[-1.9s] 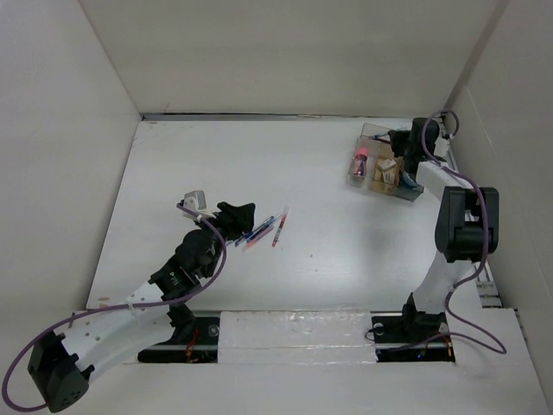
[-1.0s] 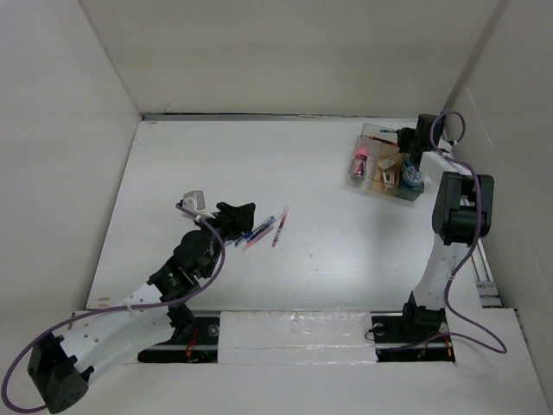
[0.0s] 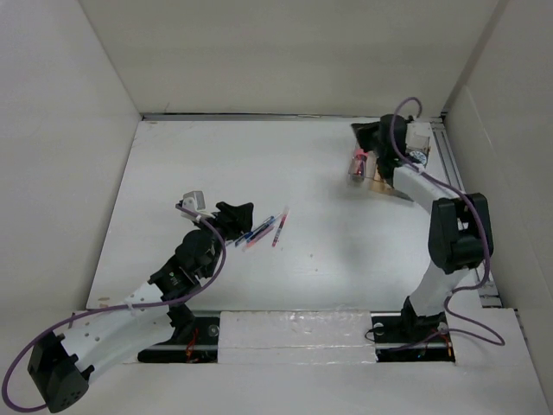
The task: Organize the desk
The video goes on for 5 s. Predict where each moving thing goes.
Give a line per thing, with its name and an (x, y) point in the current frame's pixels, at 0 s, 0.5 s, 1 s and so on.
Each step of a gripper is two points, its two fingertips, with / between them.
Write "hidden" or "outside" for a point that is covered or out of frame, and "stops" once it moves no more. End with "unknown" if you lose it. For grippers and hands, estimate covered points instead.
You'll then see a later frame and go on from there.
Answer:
red pen: (280, 228) (280, 228) (280, 228) (294, 221) (315, 198) (372, 148) (394, 137) (398, 139) (390, 143) stops
robot's left gripper: (232, 207)/(250, 202) (229, 206)/(247, 201) (229, 206)/(247, 201) (229, 206)/(247, 201) (230, 206)/(248, 201) (229, 206)/(247, 201) (231, 207)/(250, 202) (232, 207)/(250, 203) (232, 207)/(250, 202) (220, 205)/(237, 198) (211, 207)/(226, 199)
robot's right gripper: (352, 126)/(352, 126) (289, 196)/(298, 199) (280, 223)/(290, 224) (284, 220)/(285, 220) (318, 189)/(318, 189) (378, 141)/(378, 141) (399, 136)/(399, 136) (405, 135)/(404, 138) (406, 131)/(405, 136) (297, 156)/(297, 156) (265, 220)/(274, 221)

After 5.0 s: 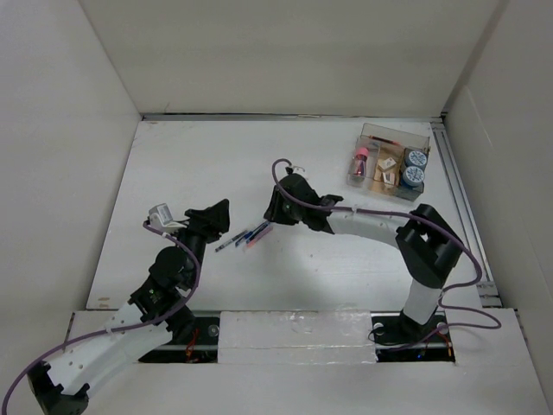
pink and purple highlighter: (258, 238) (258, 238) (258, 238) (263, 236) (275, 239) (301, 247) (307, 250) (308, 252) (342, 168) (381, 130) (397, 134)
robot's left gripper: (210, 207)/(226, 199) (211, 207)/(226, 200) (213, 207)/(228, 200) (213, 207)/(228, 200) (214, 208)/(230, 201) (214, 208)/(230, 201) (215, 208)/(231, 201) (216, 208)/(232, 201) (219, 208)/(235, 201) stops
robot's right gripper: (265, 216)/(273, 217) (265, 239)/(276, 240) (260, 235)/(272, 236) (266, 227)/(276, 228) (280, 228)/(290, 228) (282, 231)/(292, 230) (297, 236)/(313, 236) (308, 242)/(308, 242) (319, 151)/(319, 151) (399, 131)/(399, 132) (410, 132)/(410, 133)

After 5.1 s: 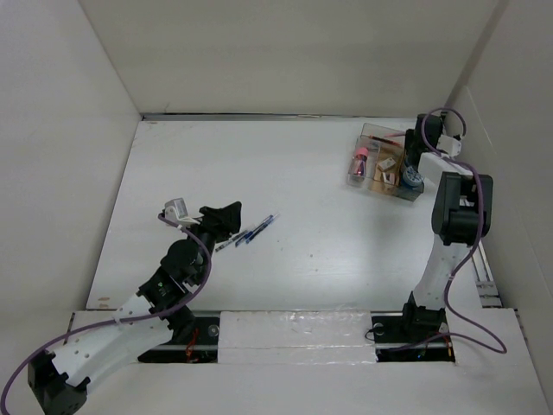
blue pen with clear cap: (262, 229) (262, 229) (262, 229) (262, 229) (262, 229) (262, 229) (262, 229) (260, 227) (261, 227) (276, 228) (300, 223)
robot's right gripper: (411, 133)/(411, 134) (414, 132)/(413, 141) (388, 117)/(388, 117) (277, 179)/(277, 179) (264, 236)/(276, 235) (260, 226)/(271, 224) (266, 225)/(274, 224) (262, 226)/(270, 225) (262, 224)/(272, 223) (274, 224)/(283, 223) (300, 221)/(300, 221)

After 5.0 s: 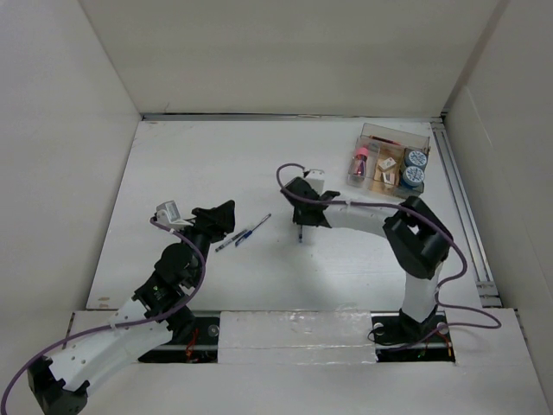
blue pen with clear cap: (302, 222) (359, 128) (392, 139) (405, 132) (391, 145) (386, 149) stops
blue ballpoint pen: (253, 230) (253, 230) (253, 230) (253, 230) (253, 230) (253, 230) (253, 230) (253, 230) (253, 229) (257, 227) (265, 223)
robot's left gripper: (215, 207)/(231, 200) (216, 207)/(232, 200) (219, 207)/(235, 201) (220, 208)/(237, 201) (220, 208)/(236, 201) (215, 207)/(231, 200) (202, 209)/(216, 201) (203, 210)/(218, 201) (208, 211)/(223, 203) stops
robot's right gripper: (302, 217)/(302, 217) (365, 123)/(365, 123) (401, 134)/(401, 134) (411, 129)/(411, 131) (407, 128)/(407, 134) (333, 123)/(333, 123) (250, 212)/(253, 211) (249, 236)/(260, 234) (248, 233)/(259, 232) (254, 226)/(262, 225) (263, 221)/(271, 220)

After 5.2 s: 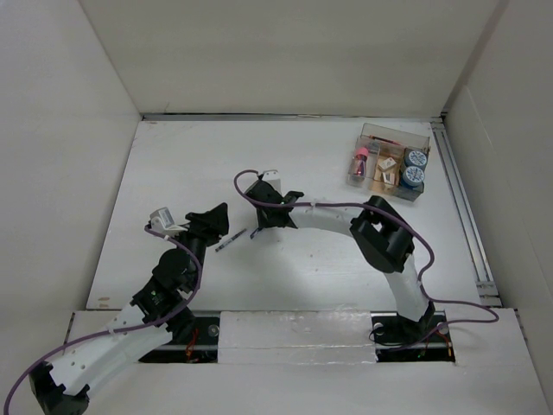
blue ballpoint pen: (268, 221) (275, 220) (299, 182) (335, 145) (384, 138) (395, 136) hidden hidden (389, 145) stops
robot's left gripper: (209, 211)/(224, 203) (210, 210)/(225, 202) (211, 210)/(226, 202) (213, 210)/(228, 203) (216, 210)/(232, 204) (216, 210)/(232, 203) (216, 210)/(232, 204) (201, 210)/(214, 201) (197, 213)/(210, 203) (193, 216)/(206, 204) (190, 216)/(202, 205)
robot's right gripper: (265, 221)/(273, 219) (274, 222)/(280, 221) (289, 215)/(290, 215) (355, 132)/(355, 133) (383, 134)/(383, 135) (401, 133)/(400, 136) (399, 132)/(399, 132) (269, 158)/(269, 158) (246, 226)/(257, 226) (243, 232)/(252, 232) (240, 224)/(250, 223)

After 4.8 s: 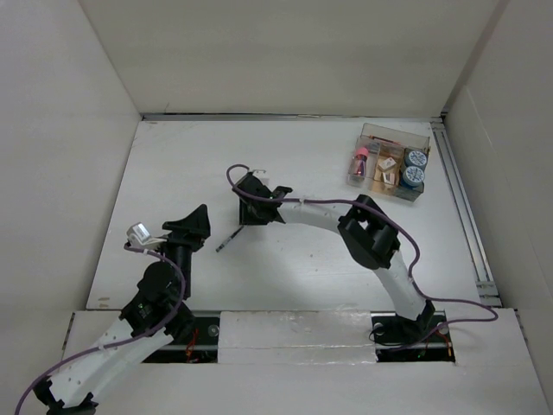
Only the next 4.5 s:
dark purple pen: (232, 237) (246, 237) (269, 215) (359, 135) (395, 128) (391, 139) (389, 144) stops
robot's left gripper: (191, 216)/(203, 204) (187, 217)/(198, 205) (191, 216)/(202, 204) (229, 210)/(249, 204) (232, 205)/(251, 201) (232, 205)/(251, 200) (230, 204)/(249, 199) (230, 206)/(250, 201) (226, 208)/(246, 202) (214, 217)/(233, 210)
robot's right gripper: (242, 222)/(252, 222) (237, 228)/(241, 227) (260, 216)/(262, 216) (380, 119)/(381, 120) (412, 121)/(412, 123) (411, 132)/(411, 134) (409, 137)/(409, 145) (371, 105)/(373, 121) (271, 174)/(288, 186) (282, 246)/(304, 248)

